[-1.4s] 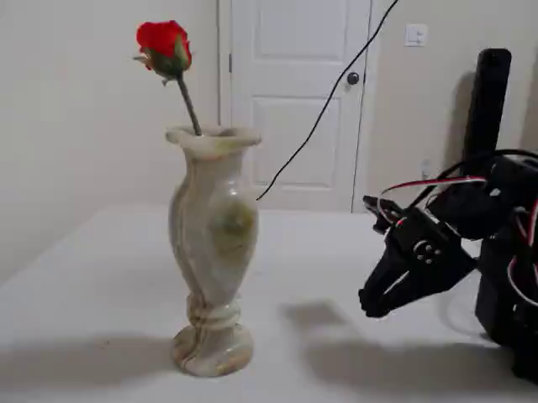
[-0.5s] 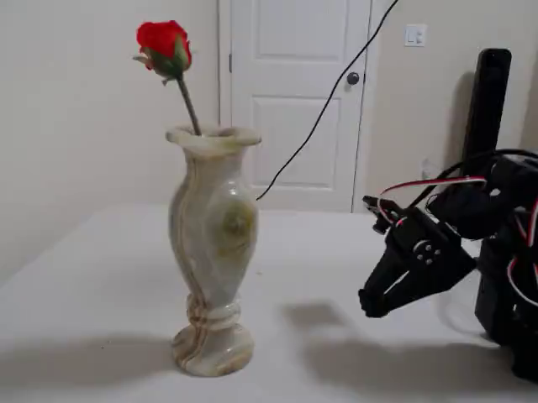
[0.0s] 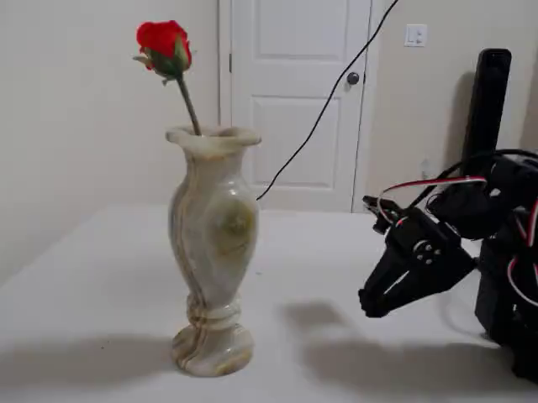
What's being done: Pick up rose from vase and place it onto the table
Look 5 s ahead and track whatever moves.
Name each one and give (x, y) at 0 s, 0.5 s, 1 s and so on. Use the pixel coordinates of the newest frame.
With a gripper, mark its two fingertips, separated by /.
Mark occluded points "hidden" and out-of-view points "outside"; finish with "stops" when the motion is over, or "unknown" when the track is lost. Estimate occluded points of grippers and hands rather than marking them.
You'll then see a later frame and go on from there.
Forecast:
red rose with green stem: (191, 122) (191, 122) (191, 122) (191, 122) (191, 122) (195, 115) (203, 105) (210, 94) (244, 49) (295, 40) (313, 76)
gripper: (367, 311)/(367, 311) (369, 318)/(369, 318) (353, 266)/(352, 267) (283, 82)/(275, 80) (220, 57)/(208, 46) (185, 99)/(171, 90) (171, 94)/(161, 89) (174, 46)/(174, 46) outside outside (284, 60)/(284, 60)

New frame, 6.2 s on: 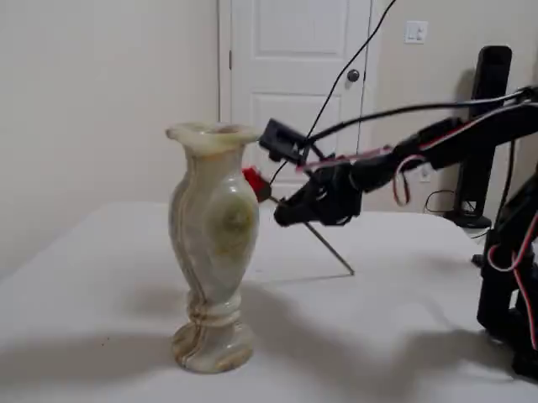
red rose with green stem: (298, 218) (291, 233) (283, 248) (276, 263) (277, 258) stops
gripper: (276, 217)/(276, 217) (272, 253)/(272, 254) (266, 257)/(257, 274) (263, 249)/(243, 276) (260, 234)/(240, 264) (258, 225)/(232, 263) (235, 216)/(213, 236) (256, 168)/(244, 158) (342, 215)/(338, 208) (366, 269)/(365, 269) (377, 307)/(376, 306)

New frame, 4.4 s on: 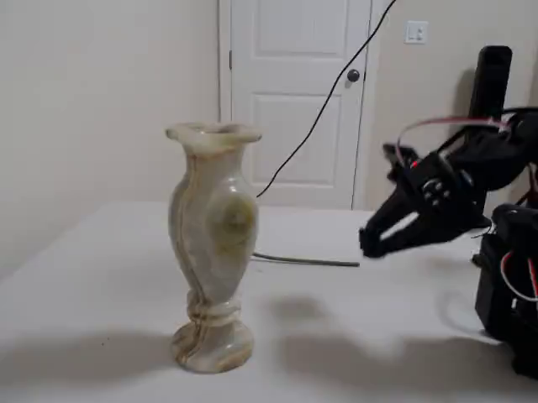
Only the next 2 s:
gripper: (362, 252)/(362, 252) (377, 306)/(376, 306) stops

